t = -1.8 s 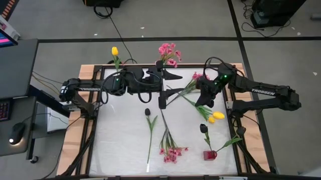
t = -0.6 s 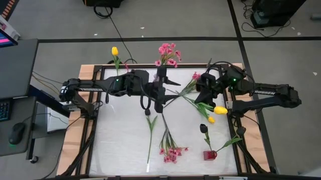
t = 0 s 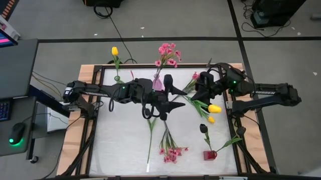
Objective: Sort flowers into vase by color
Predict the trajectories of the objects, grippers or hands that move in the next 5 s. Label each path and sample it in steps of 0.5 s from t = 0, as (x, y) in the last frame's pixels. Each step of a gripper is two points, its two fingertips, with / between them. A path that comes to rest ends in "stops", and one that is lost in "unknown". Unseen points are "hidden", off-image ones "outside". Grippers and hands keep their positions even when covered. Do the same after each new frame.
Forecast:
yellow tulip: (198, 102) (197, 103) (197, 104) (197, 105) (191, 104) stops
robot's left gripper: (187, 94)/(185, 104) (188, 94)/(186, 104) (187, 94)/(186, 104) (187, 96)/(186, 102) (187, 96)/(186, 102) (184, 91)/(184, 98) (183, 93)/(183, 99) (183, 93)/(182, 99) (182, 95)/(182, 97) stops
robot's right gripper: (191, 100)/(192, 102) (191, 103)/(191, 105) (191, 103)/(191, 105) (191, 104)/(191, 105) (186, 105)/(186, 106) (183, 99)/(183, 100) (183, 99)/(182, 100) (183, 99)/(182, 101) (183, 100)/(183, 102) (183, 101)/(183, 102) (185, 100)/(184, 107)

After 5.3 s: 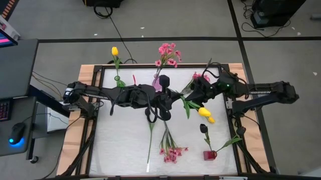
yellow tulip: (190, 103) (178, 92) (165, 81) (153, 70) (135, 64) (122, 65) (117, 64) (116, 62) stops
robot's left gripper: (183, 95)/(183, 96) (181, 95)/(181, 95) (173, 82)/(174, 83) (151, 69)/(151, 70) (135, 67)/(135, 68) (122, 70)/(122, 70) (116, 67)/(116, 68) (115, 64)/(115, 64) (115, 59)/(116, 60) (116, 59)/(117, 60) (117, 62)/(117, 62)
robot's right gripper: (185, 100)/(184, 107) (187, 91)/(185, 98) (191, 94)/(187, 97) (191, 95)/(187, 97) (191, 95)/(186, 96) (190, 93)/(185, 94) (187, 89)/(183, 91) (186, 86)/(182, 88) (185, 85)/(181, 87) (185, 84)/(181, 85) (185, 82)/(181, 84)

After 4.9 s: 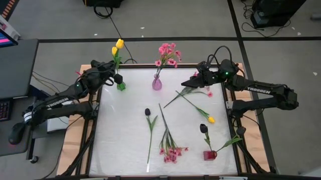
yellow tulip: (117, 59) (117, 60) (117, 60) (117, 60) (117, 60) (117, 62) (116, 63) (116, 67) (117, 68) (120, 71) (121, 71)
robot's left gripper: (117, 62)/(117, 62) (117, 63)/(117, 63) (117, 63)/(117, 63) (117, 63)/(117, 63) (116, 63)/(116, 63) (115, 66)/(115, 66) (115, 66)/(116, 67) (114, 66)/(116, 67) (114, 66)/(118, 69) (120, 73)/(125, 76) (127, 83)/(130, 86)

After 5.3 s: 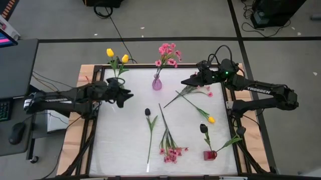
robot's left gripper: (132, 92)/(134, 95) (143, 104)/(144, 107) (153, 112)/(154, 114) (159, 115)/(161, 115) (152, 119)/(157, 120) (150, 125)/(156, 126) (149, 127)/(155, 128) (149, 127)/(155, 127) (149, 127)/(155, 127) (150, 127)/(154, 126) (152, 127)/(153, 127)

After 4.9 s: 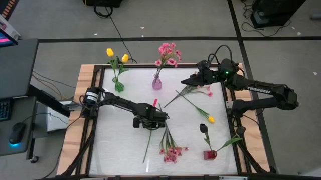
black tulip: (151, 132) (155, 131) (161, 130) (166, 129) (166, 132) (166, 136) (169, 137) (172, 139) (184, 144) (194, 155) (197, 157)
robot's left gripper: (151, 127)/(153, 127) (156, 127)/(156, 127) (162, 127)/(163, 127) (171, 125)/(171, 125) (174, 126)/(174, 126) (172, 137)/(172, 137) (173, 138)/(173, 138) (178, 141)/(178, 141) (190, 148)/(190, 149) (200, 162)/(200, 162) (201, 160)/(201, 160)

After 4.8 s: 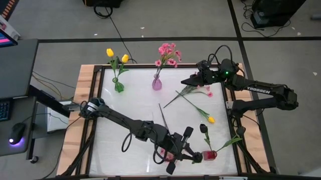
black tulip: (196, 157) (200, 156) (207, 157) (207, 157) (209, 159) (211, 156) (211, 155) (212, 154) stops
robot's left gripper: (201, 161)/(201, 161) (204, 159)/(203, 159) (210, 162)/(210, 162) (212, 162)/(212, 163) (212, 164)/(212, 165) (214, 162)/(214, 162) (214, 159)/(214, 160) (214, 158)/(214, 159) (213, 158)/(213, 159) (213, 158)/(213, 158) (213, 155)/(213, 155)

